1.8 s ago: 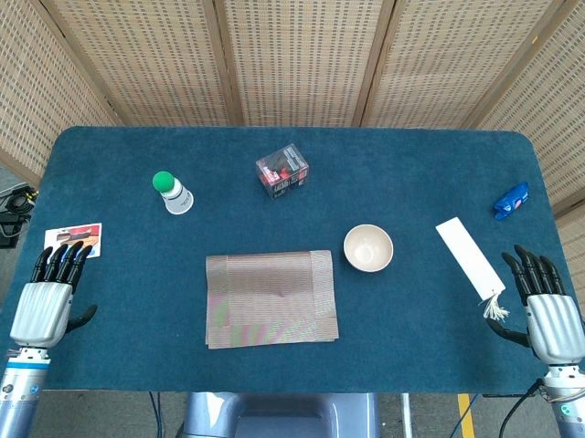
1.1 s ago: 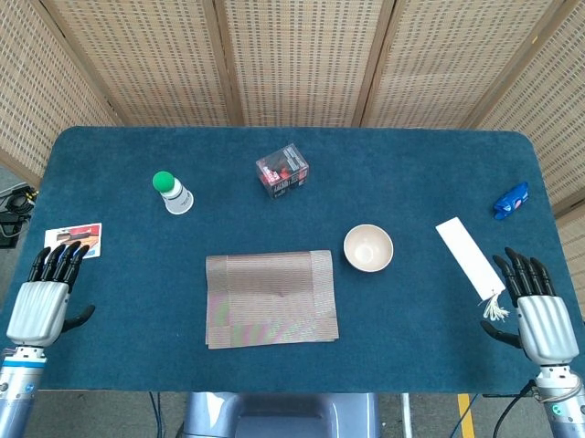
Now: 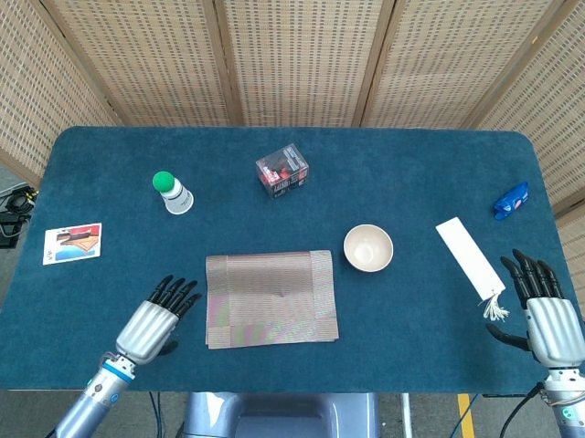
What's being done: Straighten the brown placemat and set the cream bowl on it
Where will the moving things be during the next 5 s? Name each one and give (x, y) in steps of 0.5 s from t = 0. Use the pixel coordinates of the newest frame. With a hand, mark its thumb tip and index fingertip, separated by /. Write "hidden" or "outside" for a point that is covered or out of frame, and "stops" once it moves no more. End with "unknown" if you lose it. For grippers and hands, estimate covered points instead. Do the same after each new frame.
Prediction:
brown placemat: (271, 299) (271, 299) (271, 299) (272, 299) (272, 297) (272, 296) (272, 296) (271, 296) (270, 295) (270, 282) (270, 263)
left robot hand: (176, 343)/(200, 296) (193, 348)/(221, 303) (206, 349)/(236, 308) (212, 346)/(240, 309) (214, 342)/(233, 318) (216, 338)/(226, 324) (215, 335)/(223, 323) (211, 317)/(220, 303) (213, 277)/(222, 263) (213, 222)/(220, 210) (199, 194)/(205, 160)
right robot hand: (487, 325)/(502, 257) (489, 324)/(505, 257) (490, 324)/(507, 256) (490, 324)/(508, 256) (491, 323)/(508, 255) (490, 324)/(507, 256) (490, 325)/(506, 256) (496, 321)/(515, 255) (508, 316)/(532, 249) (521, 310)/(551, 244) (525, 308)/(557, 243)

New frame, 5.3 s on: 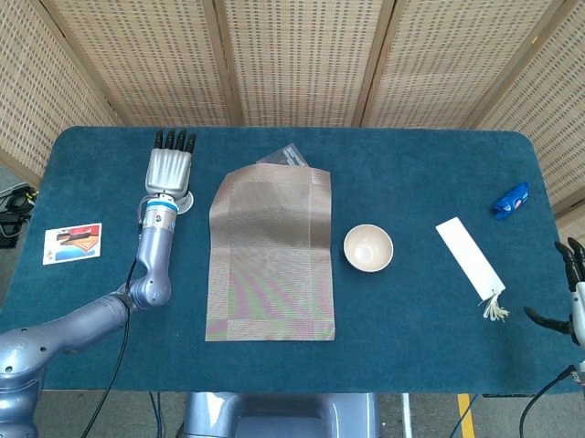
cream bowl: (368, 248) (368, 248) (368, 248) (368, 248) (368, 248) (368, 248) (368, 248) (368, 248) (370, 247) (381, 247) (401, 240)
left robot hand: (187, 190)/(194, 135) (177, 205)/(183, 151) (123, 252)/(116, 195) (85, 293)/(76, 236) (79, 294)/(67, 236) (78, 293)/(66, 234) (79, 290)/(67, 233) stops
right robot hand: (525, 308)/(556, 243) (520, 310)/(548, 244) (509, 315)/(532, 250) (484, 316)/(496, 257) (415, 302)/(411, 265) (384, 291)/(382, 266) (380, 285)/(378, 261) (375, 282)/(374, 262) (371, 280)/(372, 267) (376, 276)/(377, 267) (395, 270)/(397, 261)

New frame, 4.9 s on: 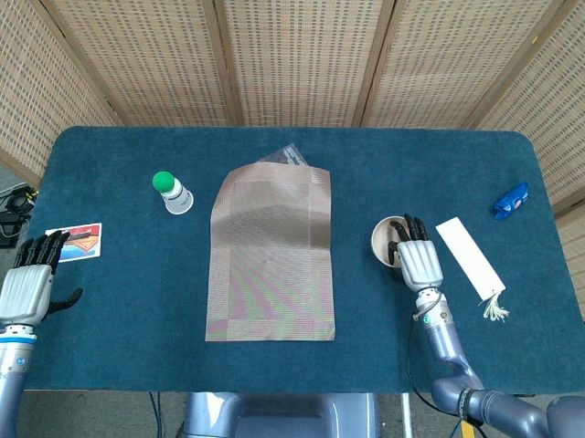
cream bowl: (396, 242) (437, 232) (455, 235) (458, 242) stops
left robot hand: (81, 289)/(69, 233) (84, 290)/(72, 234) (83, 290)/(71, 234) (82, 290)/(70, 233) (80, 290)/(67, 233) (76, 289)/(62, 231) (72, 285)/(53, 228) (70, 284)/(51, 226) stops
right robot hand: (390, 271)/(391, 263) (428, 260)/(431, 252) (452, 261)/(455, 253) (457, 272)/(460, 245) (430, 284)/(432, 230) (373, 304)/(364, 244) (348, 326)/(331, 267) (346, 345)/(332, 285) (340, 348)/(329, 287) (333, 349)/(325, 290) (330, 341)/(324, 284)

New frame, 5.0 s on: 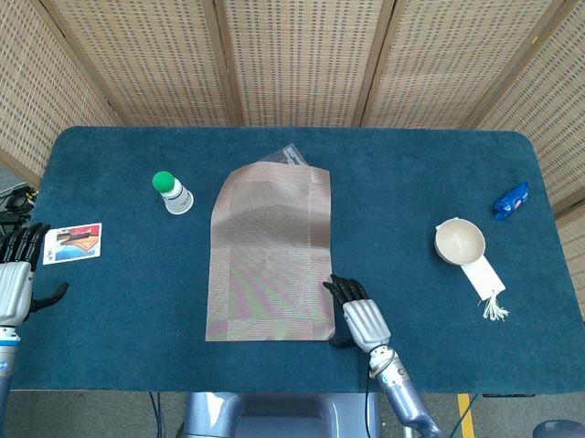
brown placemat: (271, 254) (270, 252) (270, 250) (270, 250) (271, 250) (286, 263) (310, 277) (339, 280) (356, 274) (362, 274) (362, 274)
left robot hand: (67, 283)/(49, 224) (66, 282)/(48, 224) (65, 281)/(45, 224) (65, 281)/(45, 224) (65, 281)/(45, 224) (66, 283)/(47, 225) (69, 285)/(50, 226) (69, 285)/(52, 227) (69, 285)/(53, 227) (70, 286)/(54, 228) (82, 291)/(68, 228)
right robot hand: (330, 341)/(324, 284) (327, 334)/(320, 287) (325, 326)/(319, 296) (325, 323)/(322, 307) (326, 320)/(324, 309) (352, 323)/(351, 312) (387, 321)/(386, 310) (426, 301)/(425, 291) (445, 275)/(446, 266) (468, 283)/(472, 228) (501, 303)/(526, 242)

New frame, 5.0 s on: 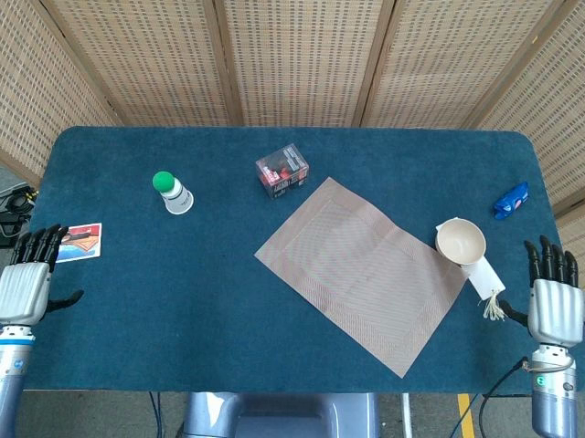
brown placemat: (362, 274) (362, 274) (362, 274) (362, 274) (362, 274) (363, 274) (366, 275) (364, 278) (352, 281) (323, 287) (308, 302)
left robot hand: (82, 291)/(68, 228) (146, 275)/(151, 214) (198, 265)/(220, 209) (231, 262)/(257, 211) (253, 259)/(279, 215) (266, 258)/(290, 221) (273, 259)/(294, 230) (277, 255)/(288, 239) (265, 257)/(276, 242) (232, 276)/(243, 261) (220, 313)/(230, 300)
right robot hand: (501, 303)/(526, 242) (519, 301)/(554, 239) (527, 300)/(566, 238) (530, 299)/(572, 237) (534, 299)/(578, 236) (534, 298)/(579, 235) (531, 299)/(576, 236) (528, 300)/(571, 237) (526, 302)/(566, 239) (517, 306)/(556, 242) (514, 309)/(552, 244)

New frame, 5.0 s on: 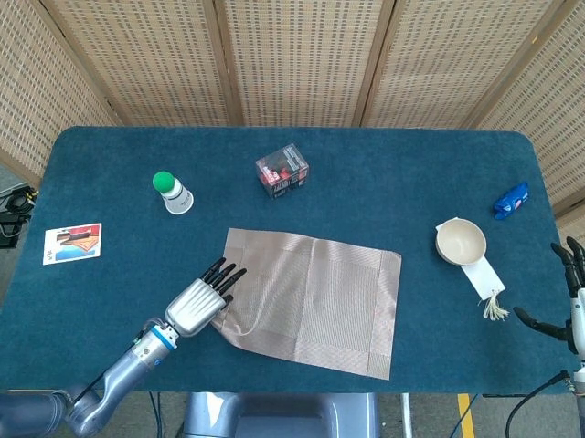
brown placemat: (308, 301) (303, 311) (301, 316) stops
left robot hand: (220, 311)/(230, 298) (219, 337)/(230, 328) (211, 346)/(239, 325) (193, 350)/(232, 315) (186, 351)/(222, 319) (203, 364)/(245, 343) (212, 368)/(254, 349) (204, 341)/(239, 310) (137, 298)/(153, 252) (116, 283)/(126, 234) (117, 280)/(126, 231)
right robot hand: (515, 308)/(552, 244) (510, 311)/(545, 246) (509, 312)/(544, 247) (507, 313)/(540, 249) (504, 315)/(535, 251) (505, 316)/(535, 252) (505, 316)/(535, 252) (501, 316)/(529, 253) (489, 304)/(506, 249) (479, 277)/(488, 237) (466, 274)/(475, 241)

